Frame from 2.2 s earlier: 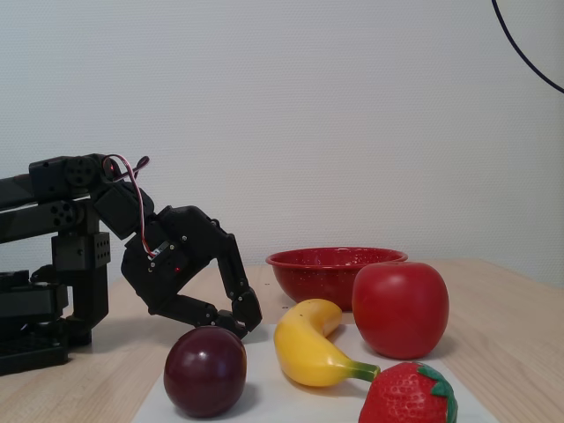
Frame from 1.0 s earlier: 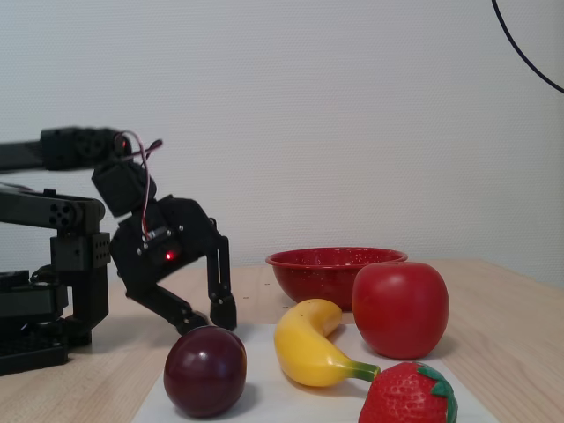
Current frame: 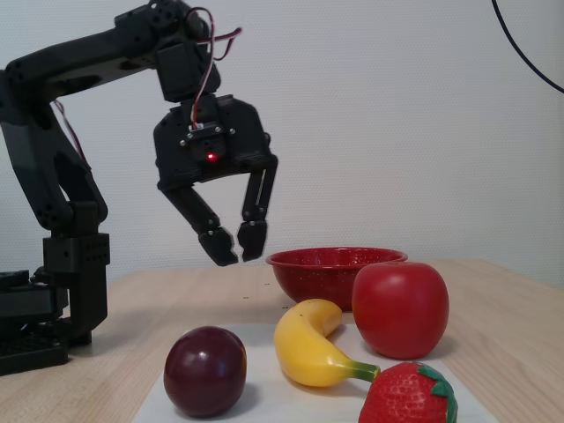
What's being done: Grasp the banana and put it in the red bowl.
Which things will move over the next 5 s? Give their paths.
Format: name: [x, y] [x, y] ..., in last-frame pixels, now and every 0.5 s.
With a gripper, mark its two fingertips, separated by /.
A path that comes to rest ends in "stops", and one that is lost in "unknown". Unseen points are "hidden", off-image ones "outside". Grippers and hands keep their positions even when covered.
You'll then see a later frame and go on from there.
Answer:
yellow banana: [314, 345] [314, 345] [314, 345] [314, 345] [314, 345] [314, 345] [314, 345] [317, 342] [295, 312] [313, 244] [348, 173]
red apple: [400, 309] [400, 309] [407, 309] [414, 308] [417, 308] stops
black robot gripper: [232, 263]/[249, 259] [229, 283]/[300, 273] [233, 309]/[342, 294] [240, 326]/[352, 311] [240, 338]/[349, 326] [246, 348]/[344, 338] [260, 356]/[337, 346] [266, 352]/[329, 340] [244, 317]/[313, 306] [263, 262]/[328, 240] [300, 207]/[352, 169]

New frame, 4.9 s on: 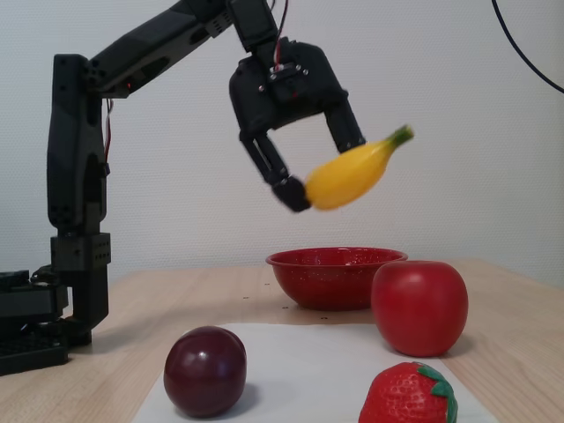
yellow banana: [351, 173] [339, 173] [348, 211] [352, 234] [340, 241] [327, 247] stops
black robot gripper: [302, 209]/[356, 168] [293, 202]/[334, 173] [310, 236]/[342, 208] [316, 261]/[345, 233] [316, 241]/[338, 222] [316, 222]/[330, 212] [300, 239]/[314, 230] [282, 266]/[295, 255] [263, 293]/[276, 280] [254, 314]/[266, 302] [248, 333]/[259, 323]

